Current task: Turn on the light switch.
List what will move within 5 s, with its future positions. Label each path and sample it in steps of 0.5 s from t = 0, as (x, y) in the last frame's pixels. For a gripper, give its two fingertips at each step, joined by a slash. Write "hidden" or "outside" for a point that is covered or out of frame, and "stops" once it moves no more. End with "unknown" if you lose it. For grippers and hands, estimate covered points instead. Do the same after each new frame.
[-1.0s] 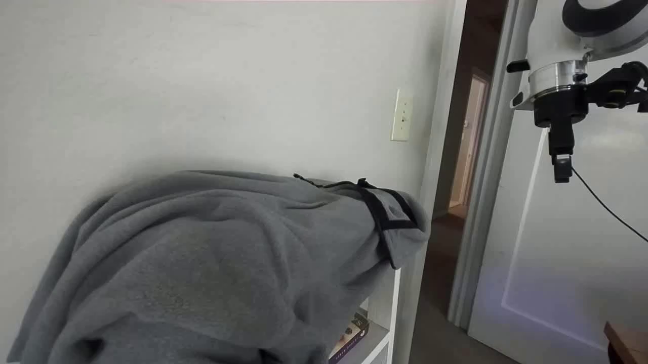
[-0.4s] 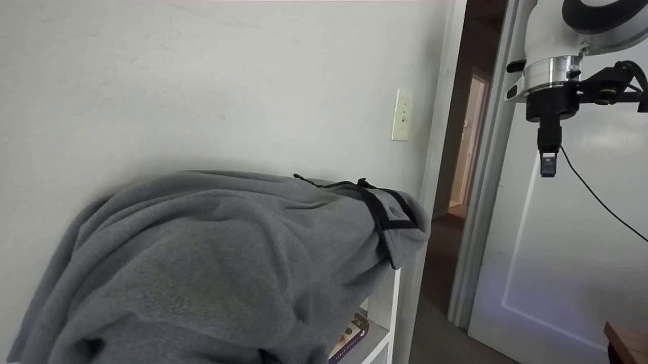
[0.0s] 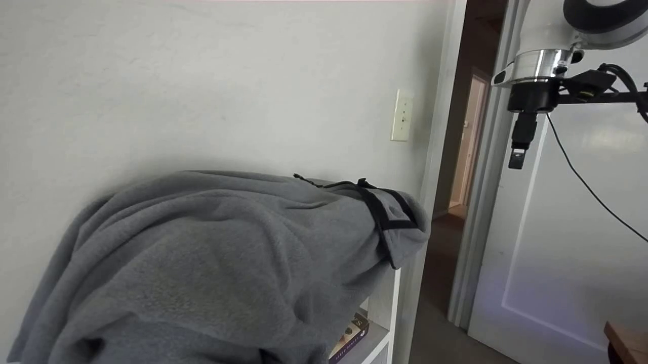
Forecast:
gripper: (516, 167)/(515, 169) (492, 163)/(489, 168) (478, 153)/(472, 157) (464, 139)/(456, 143) (454, 132)/(442, 134) (441, 125)/(427, 125) (439, 126)/(422, 125) (437, 126)/(421, 126) (426, 125)/(411, 124) (417, 125)/(405, 125) (414, 124)/(403, 123)

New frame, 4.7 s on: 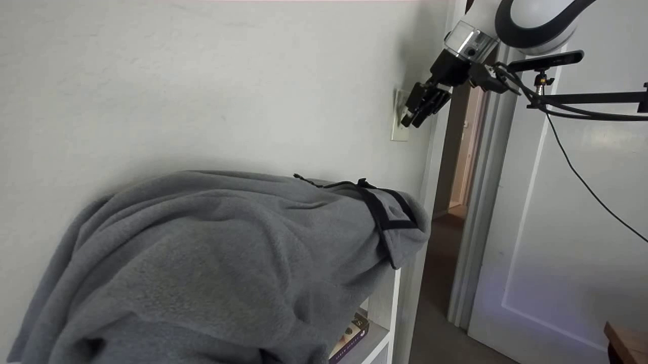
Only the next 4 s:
gripper: (414, 126)/(404, 125) (414, 122)/(402, 122) (408, 122)/(405, 122) (408, 122)/(406, 122) (409, 116)/(407, 116) (415, 92)/(409, 91) (452, 59)/(439, 50) (490, 61)/(483, 42) (491, 62)/(485, 43)

